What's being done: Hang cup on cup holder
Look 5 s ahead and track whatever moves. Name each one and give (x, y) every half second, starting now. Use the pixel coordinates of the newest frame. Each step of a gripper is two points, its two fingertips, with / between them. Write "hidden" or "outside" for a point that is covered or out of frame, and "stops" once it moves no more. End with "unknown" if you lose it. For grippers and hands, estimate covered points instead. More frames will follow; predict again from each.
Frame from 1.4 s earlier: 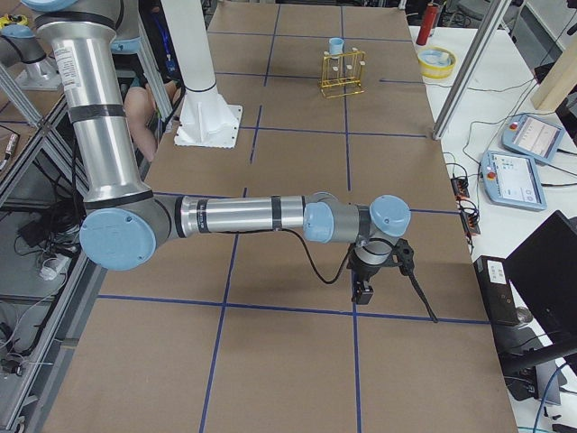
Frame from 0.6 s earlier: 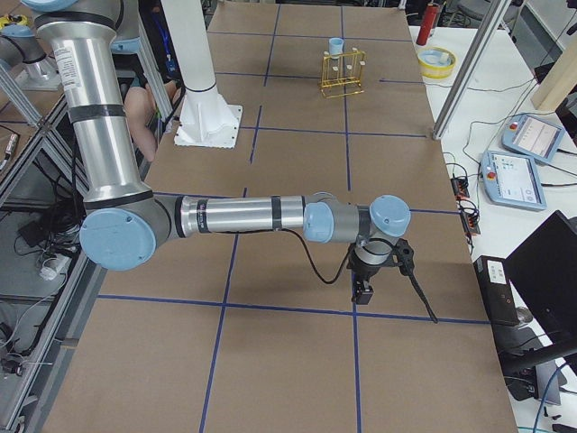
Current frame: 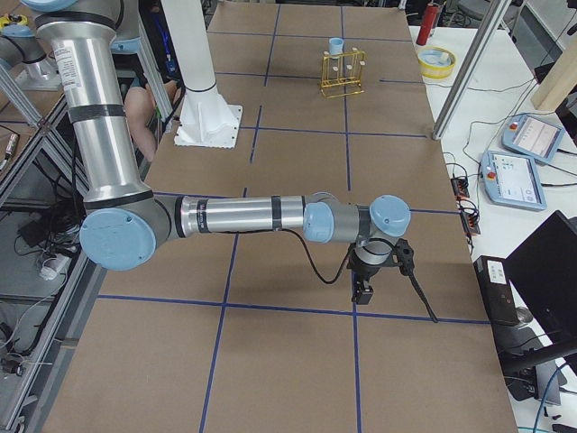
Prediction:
robot's left gripper: outside outside outside outside outside outside/(336, 4) (338, 7)/(338, 16) (333, 22)/(335, 29) (329, 28)/(331, 34) (330, 27)/(331, 35) (330, 32)/(331, 41)

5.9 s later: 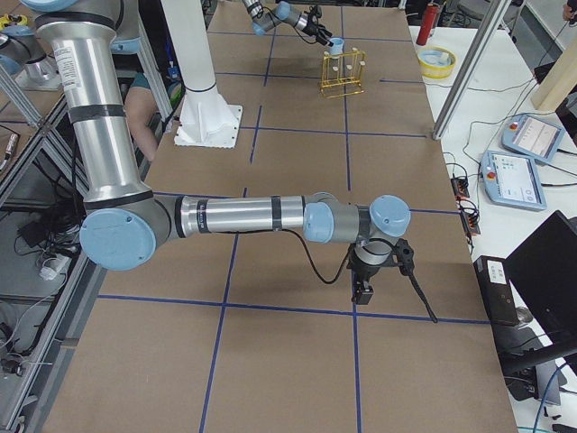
light blue cup: (336, 46) (336, 46) (336, 46) (337, 46) (337, 46) (338, 45) (338, 45) (338, 40) (338, 34) (336, 23) (337, 15)
robot's left gripper: (330, 39)/(331, 48) (331, 44)/(332, 53) (332, 45)/(333, 55) (334, 47)/(336, 56) (336, 50)/(338, 59) (335, 52)/(337, 61) (336, 54)/(337, 62) (338, 52)/(340, 58) (338, 44)/(339, 50) (337, 33)/(336, 41) (340, 21)/(337, 33)

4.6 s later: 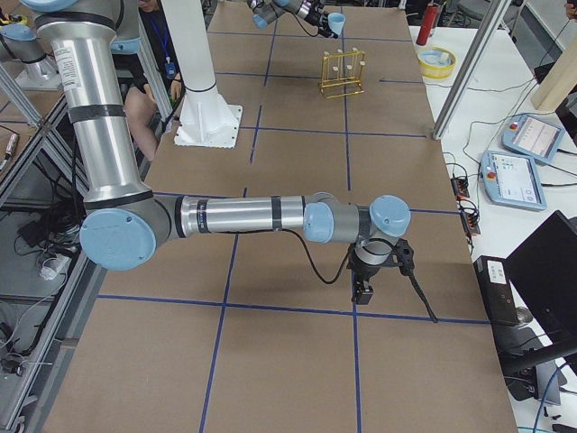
light blue cup: (336, 22) (337, 14) (335, 14) (332, 14) (330, 17) (329, 23) (328, 28) (327, 34) (326, 39) (325, 42) (324, 46)
robot's left gripper: (338, 32)/(336, 40) (340, 20)/(337, 32) (342, 10)/(338, 24) (339, 6)/(335, 19) (335, 5)/(333, 15) (334, 11)/(331, 17) (334, 22)/(331, 27) (333, 28)/(331, 31) (333, 31)/(331, 34) (332, 36)/(330, 39) (331, 40)/(329, 42)

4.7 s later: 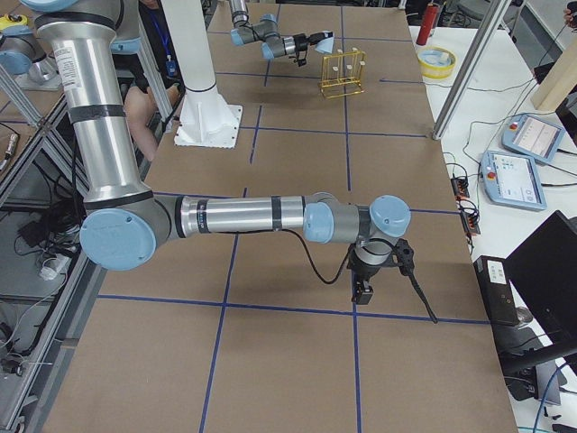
light blue cup: (325, 43) (324, 48) (323, 52) (324, 57) stops
robot's left gripper: (331, 37)/(330, 39) (331, 43)/(329, 45) (330, 48)/(328, 49) (329, 49)/(327, 50) (329, 47)/(327, 49) (327, 34)/(325, 38) (325, 19)/(324, 30) (323, 16)/(324, 35) (322, 23)/(322, 41) (317, 38)/(317, 48) (324, 35)/(322, 44)

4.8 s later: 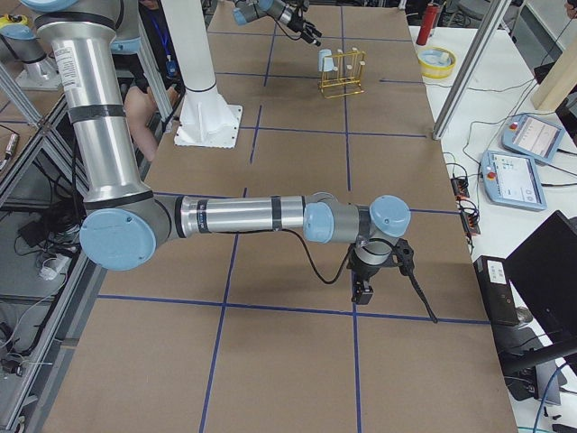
robot's left gripper: (320, 39)/(319, 47) (332, 25)/(327, 36) (341, 8)/(334, 20) outside/(331, 7) outside/(325, 1) outside stops

